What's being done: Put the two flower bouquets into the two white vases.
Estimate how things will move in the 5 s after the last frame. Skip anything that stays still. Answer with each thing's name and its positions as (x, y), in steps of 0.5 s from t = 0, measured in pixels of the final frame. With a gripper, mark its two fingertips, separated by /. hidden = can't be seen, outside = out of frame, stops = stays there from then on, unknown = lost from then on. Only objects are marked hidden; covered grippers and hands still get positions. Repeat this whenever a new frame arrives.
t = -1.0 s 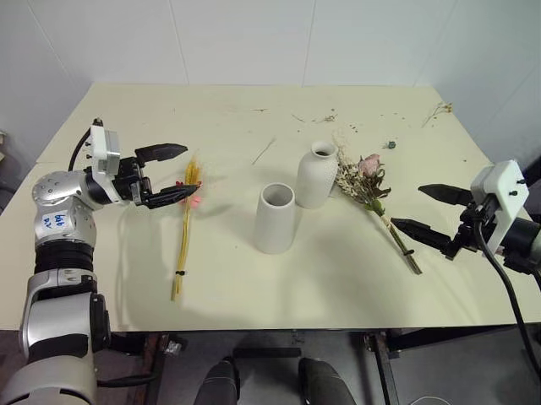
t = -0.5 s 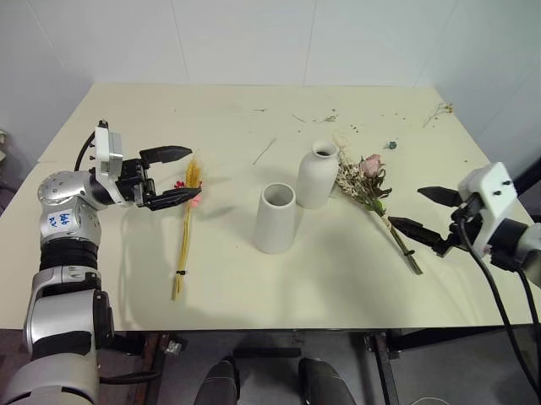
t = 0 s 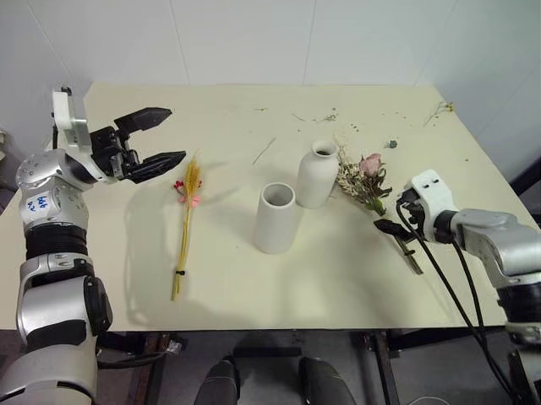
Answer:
pink rose bouquet: (370, 192) (370, 192) (402, 157) (407, 25) (340, 24) (325, 37) (312, 52) (306, 73) (300, 89) (303, 90) (308, 91)
left gripper: (172, 111)/(187, 153) (178, 116)/(189, 155) (181, 113)/(192, 152) (194, 111)/(204, 149) (192, 118)/(202, 156) (185, 118)/(197, 155) (178, 118)/(192, 154) (178, 117)/(193, 153) (179, 118)/(195, 153) (164, 126)/(193, 147) (166, 201)/(190, 192)
right gripper: (401, 205)/(374, 222) (390, 214)/(374, 220) (416, 171)/(408, 175) (402, 41)/(393, 43) (335, 30)/(326, 30) (320, 55)/(312, 56) (309, 84)/(302, 86) (331, 80)/(306, 94) (357, 81)/(317, 108) (360, 154)/(344, 200) (370, 164)/(363, 205)

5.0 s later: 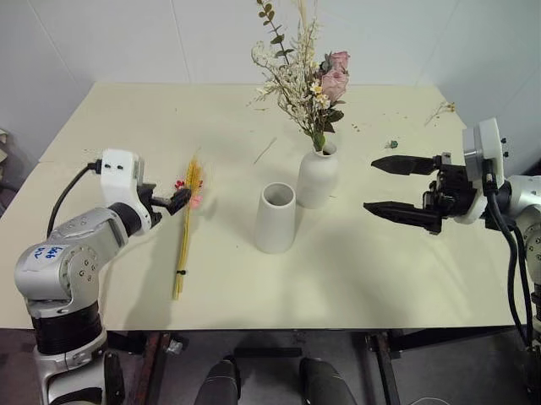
yellow wheat bouquet: (186, 219) (186, 219) (185, 219) (184, 175) (188, 46) (221, 23) (261, 28) (287, 38) (306, 65) (305, 93) (299, 121)
left gripper: (166, 201)/(190, 192) (171, 224)/(200, 224) (180, 230)/(188, 230) (180, 188)/(187, 188) (187, 63)/(196, 63) (221, 0)/(229, 1) (265, 1)/(272, 4) (295, 57)/(300, 60) (306, 107)/(312, 110) (301, 118)/(313, 130) (291, 116)/(312, 142)
right gripper: (370, 164)/(363, 205) (376, 169)/(370, 208) (377, 168)/(369, 208) (395, 160)/(387, 203) (413, 142)/(406, 194) (420, 145)/(413, 202) (395, 179)/(398, 241) (387, 190)/(391, 250) (385, 193)/(386, 251) stops

